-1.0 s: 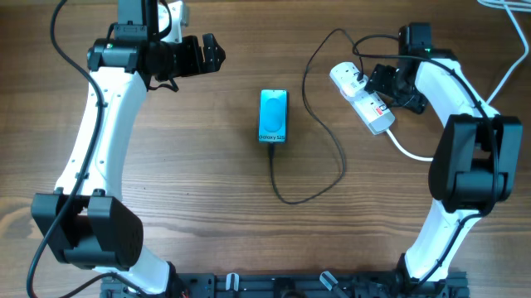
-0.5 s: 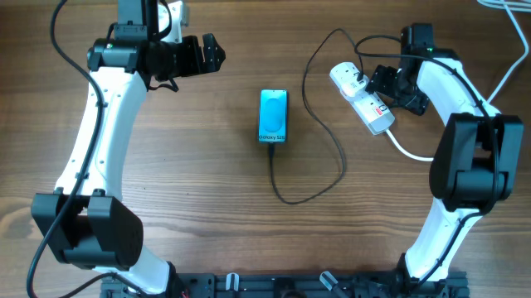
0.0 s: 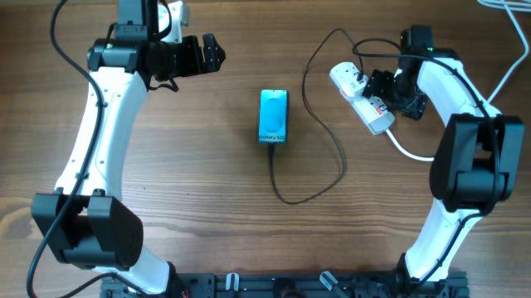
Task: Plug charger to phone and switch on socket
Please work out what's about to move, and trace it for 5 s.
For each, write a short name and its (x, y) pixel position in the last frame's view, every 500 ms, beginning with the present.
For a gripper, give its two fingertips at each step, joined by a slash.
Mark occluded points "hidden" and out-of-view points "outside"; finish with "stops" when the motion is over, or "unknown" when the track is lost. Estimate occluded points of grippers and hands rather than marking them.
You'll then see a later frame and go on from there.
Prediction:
robot's left gripper: (187, 63)/(223, 56) (186, 63)/(223, 56) (186, 63)/(223, 56) (186, 63)/(223, 56) (186, 63)/(223, 56) (186, 63)/(223, 56) (186, 65)/(223, 58) (188, 113)/(224, 106) (172, 151)/(211, 152) (155, 156)/(196, 159) (146, 159)/(187, 157)
robot's right gripper: (367, 98)/(401, 113) (361, 114)/(411, 124) (356, 152)/(408, 157) (381, 127)/(428, 129) (384, 153)/(429, 150) stops

